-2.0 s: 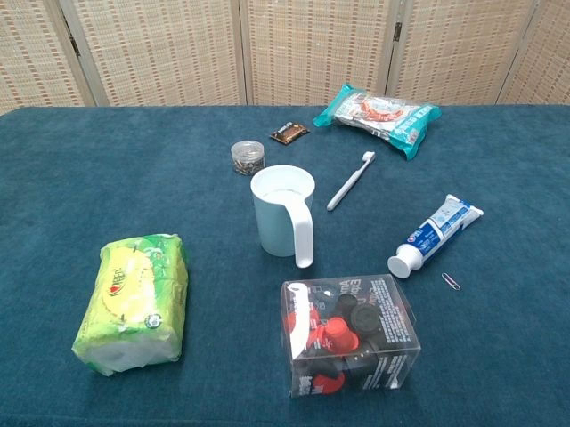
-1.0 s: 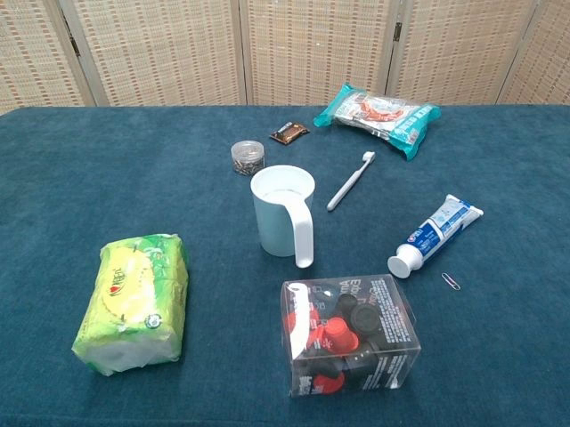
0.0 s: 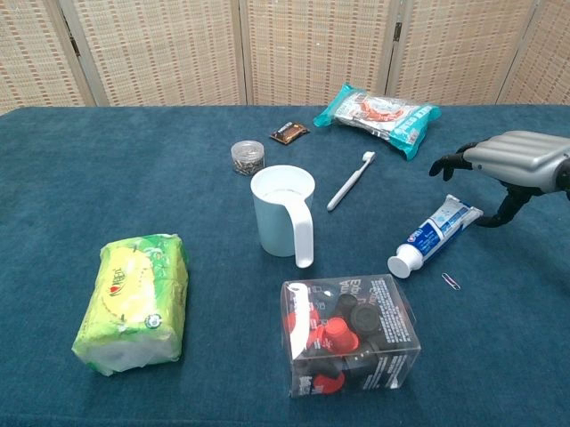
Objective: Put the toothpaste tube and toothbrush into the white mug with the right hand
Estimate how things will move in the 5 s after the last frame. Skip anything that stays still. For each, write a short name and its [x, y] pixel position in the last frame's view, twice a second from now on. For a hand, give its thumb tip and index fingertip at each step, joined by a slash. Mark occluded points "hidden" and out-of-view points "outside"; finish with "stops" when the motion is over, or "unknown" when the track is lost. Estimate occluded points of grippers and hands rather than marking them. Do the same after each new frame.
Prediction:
blue and white toothpaste tube: [435, 235] [435, 234] [445, 222] [470, 189] [499, 156] [507, 169] [461, 224] [435, 244] [433, 242] [432, 238] [427, 220]
right robot hand: [476, 222]/[446, 179] [468, 228]/[439, 201] [478, 215]/[457, 196] [506, 178]/[485, 160] [533, 140]/[509, 123] [531, 148]/[500, 128] [470, 185]/[423, 130] [458, 234]/[405, 176] [465, 252]/[420, 217] [447, 252]/[417, 225] [427, 235]/[412, 214]

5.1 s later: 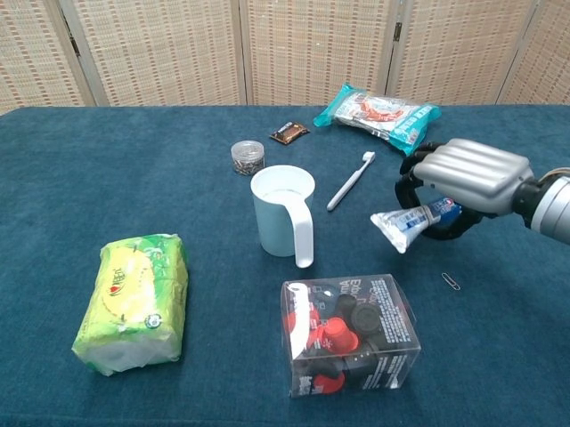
blue and white toothpaste tube: [426, 216] [379, 127] [310, 89] [273, 119] [278, 156] [289, 166] stops
white toothbrush: [351, 181] [351, 181] [351, 181] [351, 181] [351, 181] [351, 181] [351, 181] [351, 181] [351, 181] [356, 183] [377, 189]
right robot hand: [423, 231]/[411, 212] [377, 148]/[373, 108] [302, 106]/[312, 66] [265, 132]/[277, 99] [271, 157]/[271, 130] [297, 137]/[286, 103] [329, 138]/[315, 109] [358, 168]/[343, 158] [349, 190]/[332, 183] [356, 203]/[335, 202] [402, 204]/[384, 209]

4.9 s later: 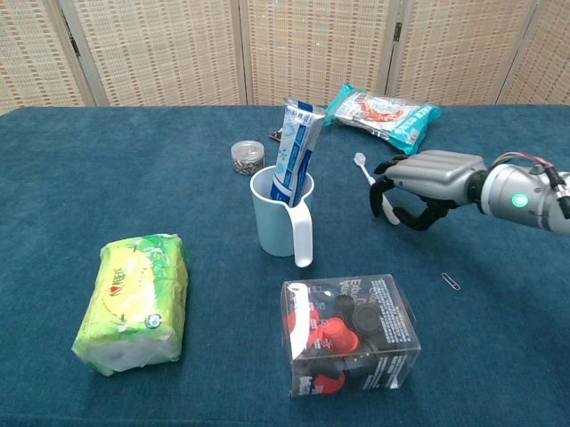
white toothbrush: [377, 189] [377, 189] [378, 189] [370, 193] [366, 199] [365, 200] [365, 200] [369, 199] [369, 184] [358, 146] [357, 109]
right robot hand: [395, 210]/[377, 214] [432, 183]/[415, 188] [400, 176]/[390, 180] [372, 185]/[364, 187] [364, 196]/[354, 186] [362, 203]/[350, 192] [360, 209]/[351, 199] [360, 207]/[357, 200] [358, 193]/[355, 187] [349, 151]/[347, 139] [355, 121]/[357, 107]

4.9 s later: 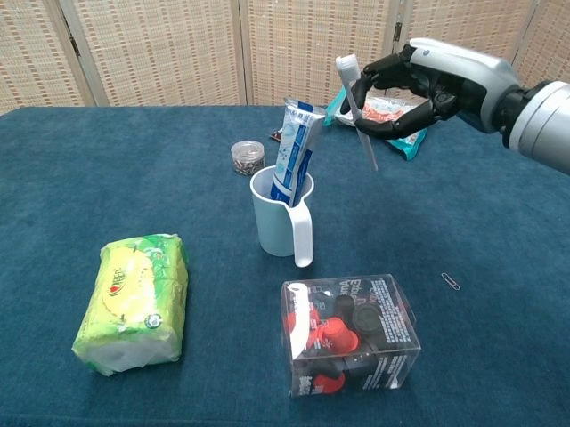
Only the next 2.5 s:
white toothbrush: [358, 112] [353, 99] [325, 115] [302, 109] [272, 153] [257, 187]
right robot hand: [356, 123]/[358, 108] [348, 113]/[352, 103] [316, 126]/[327, 115] [290, 120]/[307, 112] [279, 111]/[301, 105] [335, 84]/[351, 48]

